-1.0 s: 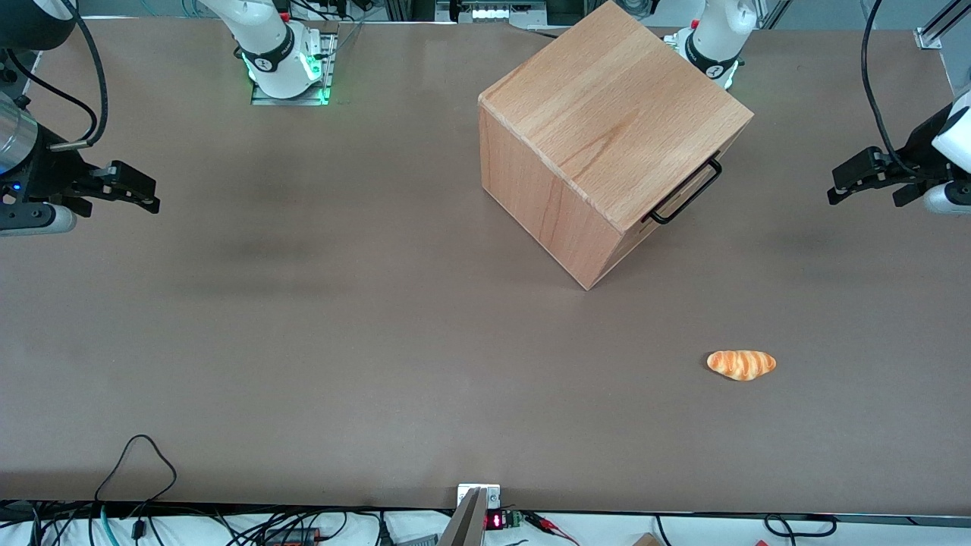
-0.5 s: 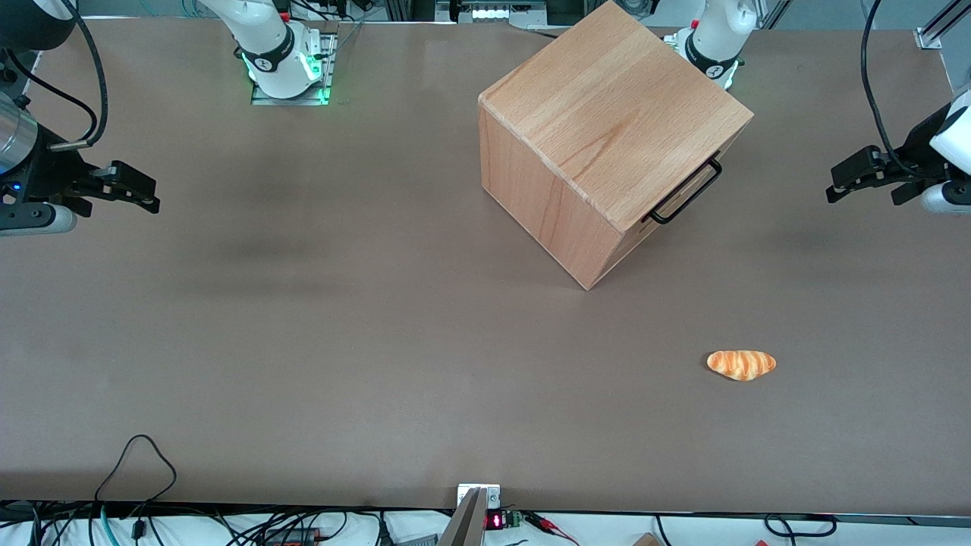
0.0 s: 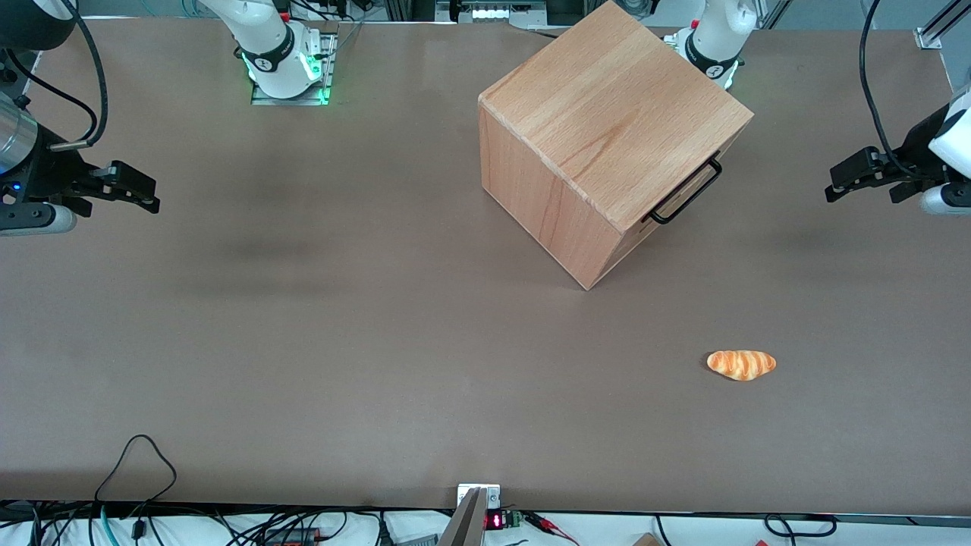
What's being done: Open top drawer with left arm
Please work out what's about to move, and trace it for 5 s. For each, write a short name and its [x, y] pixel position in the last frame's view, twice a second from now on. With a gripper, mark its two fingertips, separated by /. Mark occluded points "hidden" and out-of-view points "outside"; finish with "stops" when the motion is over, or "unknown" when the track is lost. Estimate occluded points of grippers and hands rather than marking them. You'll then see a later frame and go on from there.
wooden top drawer with black handle: [630, 152] [630, 152] [630, 152] [630, 152] [630, 152] [630, 152] [630, 152] [630, 152] [630, 152] [633, 155] [660, 180]
gripper: [831, 193]/[894, 192] [824, 195]/[885, 194] [792, 194]/[849, 204] [746, 187]/[793, 205] [717, 183]/[758, 207] [705, 181]/[741, 209] [697, 182]/[732, 211] [695, 185]/[729, 215] [693, 189]/[725, 220] [694, 195]/[725, 227] [721, 221]/[756, 254]

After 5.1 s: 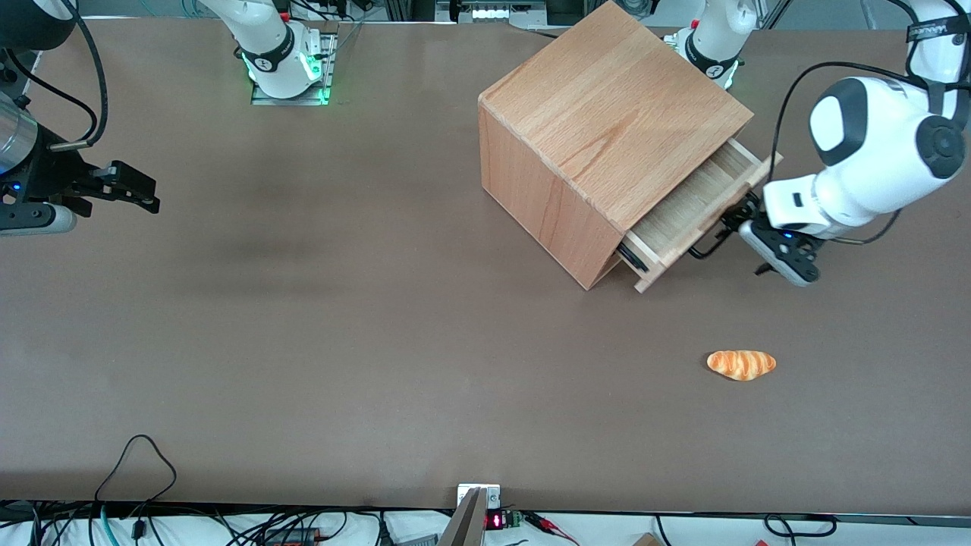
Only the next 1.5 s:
wooden top drawer with black handle: [666, 185] [706, 222] [719, 234] [721, 235]
gripper: [729, 228]/[766, 260] [773, 268]/[816, 298] [784, 275]/[829, 305] [805, 259]/[853, 293]

